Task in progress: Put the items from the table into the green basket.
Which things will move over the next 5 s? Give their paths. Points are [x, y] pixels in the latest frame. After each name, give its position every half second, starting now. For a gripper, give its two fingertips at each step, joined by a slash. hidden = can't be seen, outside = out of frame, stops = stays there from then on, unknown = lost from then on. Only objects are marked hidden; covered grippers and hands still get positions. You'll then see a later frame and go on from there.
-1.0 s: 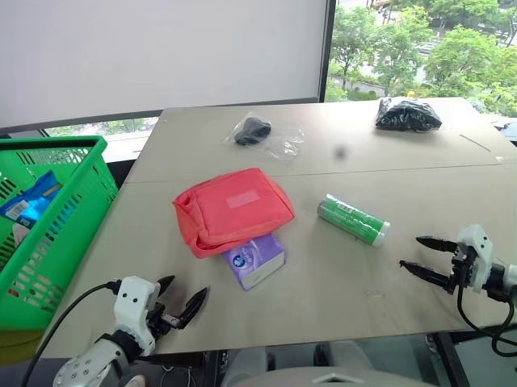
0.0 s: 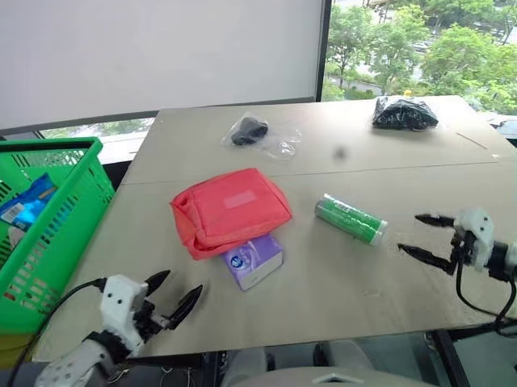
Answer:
red fabric pouch: [231, 212] [232, 211] [240, 209] [246, 207] [263, 165] [334, 95] [375, 146] [383, 149] [383, 150] [387, 150] [390, 151]
purple tissue pack: [248, 253] [250, 253] [256, 251] [261, 248] [261, 247] [262, 246] [251, 249] [258, 246] hidden hidden hidden
green plastic-wrapped roll: [351, 219] [351, 220] [359, 222] [365, 223] [367, 224] [369, 223] [358, 221] [363, 223] [363, 224] [365, 225] [368, 227]
left gripper: [170, 270]/[203, 285] [175, 250]/[203, 280] [168, 254]/[200, 280] [165, 255]/[200, 278] [168, 240]/[204, 263] [198, 202]/[232, 229] [215, 200]/[246, 225] [211, 220]/[238, 232] outside outside outside
right gripper: [414, 216]/[397, 245] [313, 196]/[313, 234] [286, 193]/[291, 228] [271, 190]/[279, 223] [285, 155]/[287, 170] [352, 90]/[354, 100] [383, 155]/[376, 178] [346, 195]/[342, 232] [332, 186]/[326, 222] [319, 165]/[309, 199] [305, 143]/[292, 175]

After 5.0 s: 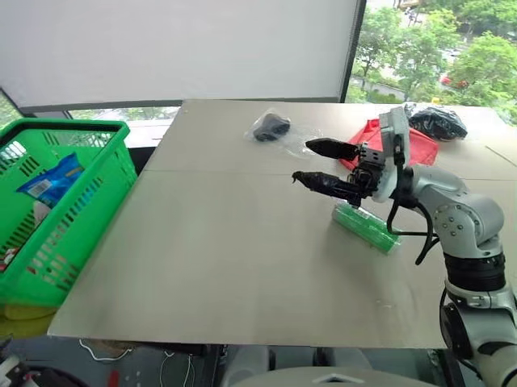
red fabric pouch: [390, 151] [391, 153] [384, 152] [378, 151] [378, 151] [376, 151] [381, 152] [390, 154] [395, 155] [389, 156] [385, 156]
purple tissue pack: hidden hidden hidden [0, 267] [1, 265] [0, 266] [2, 263] [6, 258] [8, 256] [6, 262] [5, 265]
green plastic-wrapped roll: [368, 227] [370, 229] [358, 223] [343, 216] [285, 173] [277, 181] [220, 192] [82, 209] [2, 219] hidden hidden
left gripper: outside [40, 156]/[90, 157] [139, 173]/[176, 184] [209, 192]/[235, 214] [260, 177]/[275, 184] [258, 169]/[279, 168] [258, 173]/[279, 169] outside outside outside [191, 235]/[223, 245]
right gripper: [305, 143]/[292, 175] [342, 172]/[326, 201] [355, 196]/[340, 221] [349, 207]/[336, 226] [303, 180]/[283, 202] [292, 185]/[274, 214] [294, 177]/[279, 214] [313, 152]/[302, 187] [330, 146]/[320, 179] [358, 189]/[342, 217] [375, 214]/[355, 240]

